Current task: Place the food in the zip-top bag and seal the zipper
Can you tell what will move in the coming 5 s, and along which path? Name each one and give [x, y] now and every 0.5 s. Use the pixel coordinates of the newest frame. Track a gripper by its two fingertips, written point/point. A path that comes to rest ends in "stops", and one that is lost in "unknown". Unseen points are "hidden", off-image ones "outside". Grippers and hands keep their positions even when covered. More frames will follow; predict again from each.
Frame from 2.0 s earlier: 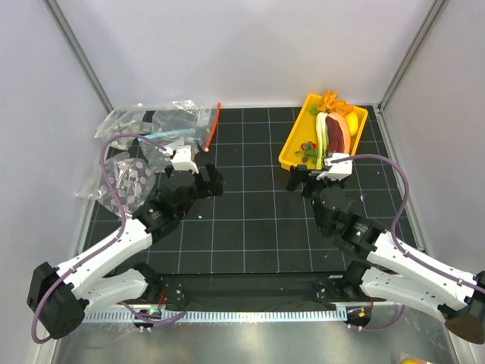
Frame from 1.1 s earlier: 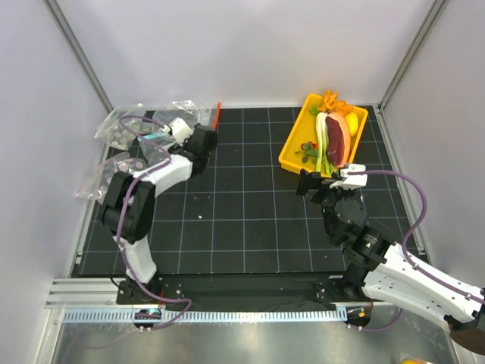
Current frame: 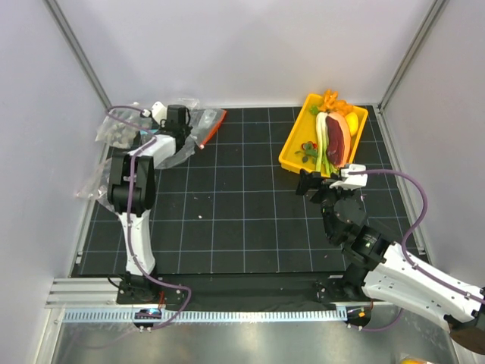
clear zip-top bag with orange zipper: [192, 124] [217, 113] [225, 171] [243, 180] [248, 183] [247, 183] [246, 183] [246, 182] [241, 181] [230, 183] [224, 182]
robot's left gripper: [184, 130]/[184, 130] [200, 122]/[200, 122] [202, 181]/[202, 181] [212, 185]/[213, 183] [208, 177]/[231, 171] [257, 186]/[277, 196] [264, 190]/[274, 199] [269, 195]/[275, 201] [265, 195]/[265, 195] [247, 179]/[247, 179] [237, 184]/[237, 184]
robot's right gripper: [302, 169]/[331, 173] [299, 171]/[328, 174] [301, 170]/[330, 173] [293, 173]/[323, 175] [294, 172]/[324, 174] [324, 167]/[352, 179] [330, 169]/[357, 182] [330, 169]/[356, 182] [331, 169]/[357, 182] [316, 169]/[344, 179] [328, 157]/[351, 171]

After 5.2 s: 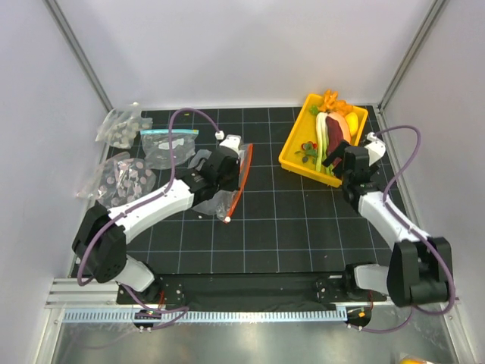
clear zip-top bag with orange zipper: [221, 181] [213, 182] [209, 181] [213, 178] [212, 177] [210, 177] [207, 177] [207, 176] [214, 179] [231, 193] [226, 196]
dark red and orange meat slab: [337, 140] [337, 140] [335, 141] [336, 140] [323, 144] [284, 166] [261, 187] [252, 193] [252, 197] [256, 200] [247, 201]
robot's left gripper: [237, 180]/[237, 180] [228, 179]/[228, 179] [228, 178]/[228, 178] [228, 174]/[228, 174] [228, 174]/[228, 174] [229, 175]/[229, 175] [225, 174]/[225, 174] [222, 172]/[222, 172] [236, 179]/[236, 179] [258, 194]/[258, 194] [257, 188]/[257, 188]
robot's right gripper: [330, 158]/[351, 172] [327, 139]/[349, 152] [332, 136]/[351, 149] [328, 146]/[340, 154] [326, 141]/[331, 145] [287, 169]/[292, 170] [254, 200]/[258, 198] [248, 201]/[253, 199] [250, 204]/[255, 202] [252, 203]/[258, 201] [255, 196]/[272, 192]

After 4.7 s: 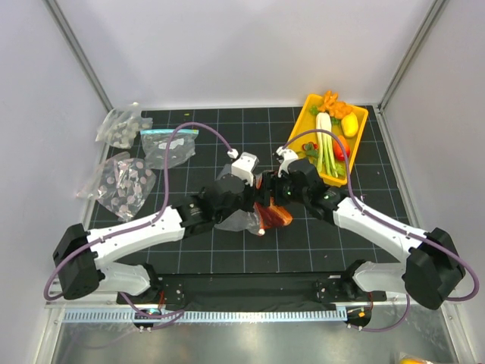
clear zip-top bag with orange zipper: [235, 199] [217, 193] [213, 194] [208, 195] [208, 196] [213, 195] [224, 196] [229, 195] [233, 196] [228, 193] [222, 196]
dark red and orange meat slab: [258, 203] [236, 198] [232, 198] [228, 197] [226, 195] [226, 193] [229, 191] [230, 190] [233, 188] [232, 193] [230, 194]
robot's left gripper: [258, 190]/[258, 190] [238, 178]/[238, 178] [226, 176]/[226, 176] [220, 174]/[220, 174] [219, 174]/[219, 174] [229, 180]/[229, 180] [245, 189]/[245, 189] [255, 188]/[255, 188] [261, 194]/[261, 194] [250, 186]/[250, 186] [245, 188]/[245, 188]
robot's right gripper: [253, 199]/[268, 194] [252, 199]/[269, 194] [248, 200]/[269, 197] [249, 196]/[266, 197] [255, 196]/[256, 196] [256, 195]/[257, 195] [256, 191]/[257, 191] [255, 193]/[256, 193] [259, 191]/[260, 191] stops

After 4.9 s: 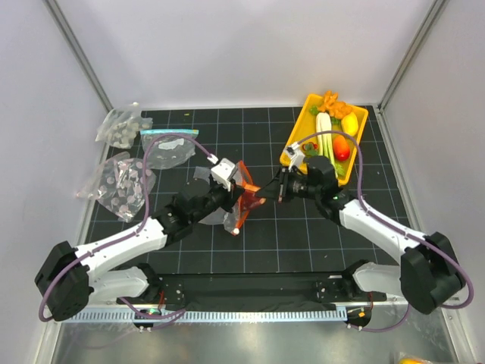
clear zip-top bag with orange zipper: [221, 196] [234, 191] [239, 200] [234, 197] [222, 195] [215, 194] [218, 194] [220, 195] [217, 194] [213, 194] [212, 194]
dark red and orange meat slab: [230, 195] [236, 191] [238, 197] [231, 195] [223, 196] [218, 196] [220, 196] [221, 197] [218, 197] [214, 197] [214, 197]
celery stalk: [326, 146] [326, 146] [326, 146] [326, 146] [326, 146] [326, 146] [326, 146] [325, 147] [322, 151] [312, 160] [314, 131]
red berry sprig with green leaves: [307, 152] [307, 152] [307, 152] [307, 152] [307, 152] [307, 152] [307, 152] [307, 152] [307, 154] hidden [310, 162]
robot's left gripper: [244, 188]/[244, 188] [255, 193]/[255, 193] [266, 206]/[266, 206] [265, 207]/[265, 207] [248, 186]/[248, 186] [243, 189]/[243, 189] [247, 189]/[247, 189] [248, 189]/[248, 189] [245, 187]/[245, 187] [240, 187]/[240, 187] [240, 188]/[240, 188]
robot's right gripper: [257, 193]/[258, 193] [263, 189]/[263, 189] [259, 196]/[260, 196] [263, 194]/[270, 195] [264, 191]/[280, 192] [285, 172]/[304, 174] [297, 148]/[321, 154] [314, 162]/[319, 163] [317, 145]/[319, 146] [304, 156]/[306, 156] [315, 123]/[317, 124]

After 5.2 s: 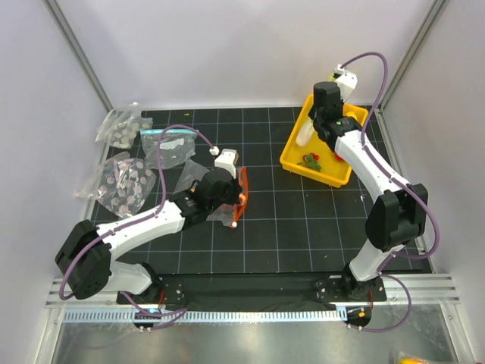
clear zip-top bag with orange zipper: [212, 194] [212, 194] [212, 194] [212, 194] [213, 194] [214, 195] [214, 195] [214, 195] [207, 194] [212, 194] [225, 200]
dark red and orange meat slab: [214, 197] [214, 197] [214, 197] [214, 197] [215, 197] [216, 198] [216, 198] [216, 198] [210, 197] [214, 200] [225, 207]
celery stalk: [318, 114] [336, 109] [342, 130] [340, 137] stops
red-orange mango: [340, 149] [341, 149] [341, 150] [341, 152] hidden hidden [335, 153] [290, 153] [256, 188] [243, 197] [243, 199]
robot's right gripper: [320, 108]/[321, 109] [325, 111]/[326, 112] [322, 117]/[343, 127] [341, 122]/[360, 129] [323, 140]/[341, 140] [328, 155]/[348, 156] [329, 156]/[344, 158] [288, 148]/[304, 150] [249, 193]/[261, 191] [236, 204]/[247, 200] [237, 200]/[247, 196]

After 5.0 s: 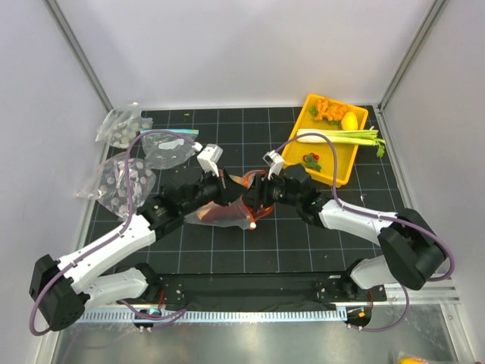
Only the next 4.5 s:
clear zip-top bag with orange zipper: [225, 200] [224, 200] [211, 201] [208, 201] [208, 201] [208, 201] [211, 198] [210, 197] [220, 203] [218, 202]
dark red and orange meat slab: [225, 207] [224, 210] [213, 203] [210, 202] [210, 202] [210, 202] [213, 202] [212, 204] [221, 212] [218, 212]
red-orange mango: [244, 199] [229, 205] [219, 200] stops
red berry sprig with green leaves: [310, 162] [310, 162] hidden [310, 162] hidden [311, 156] [275, 172] [246, 199] [238, 208] [230, 209]
robot's left gripper: [246, 188]/[246, 188] [247, 190]/[247, 190] [240, 192]/[240, 192] [240, 194]/[240, 194] [240, 194]/[240, 194] [240, 194]/[240, 194] [239, 190]/[239, 190] [236, 187]/[236, 187] [248, 193]/[248, 193] [242, 191]/[242, 191]
robot's right gripper: [237, 200]/[247, 196] [239, 194]/[254, 190] [269, 176]/[287, 175] [304, 151]/[329, 157] [300, 161]/[321, 164] [311, 157]/[317, 159] [278, 164]/[283, 164] [239, 197]/[244, 197] [231, 203]/[235, 201] [228, 199]/[245, 194]

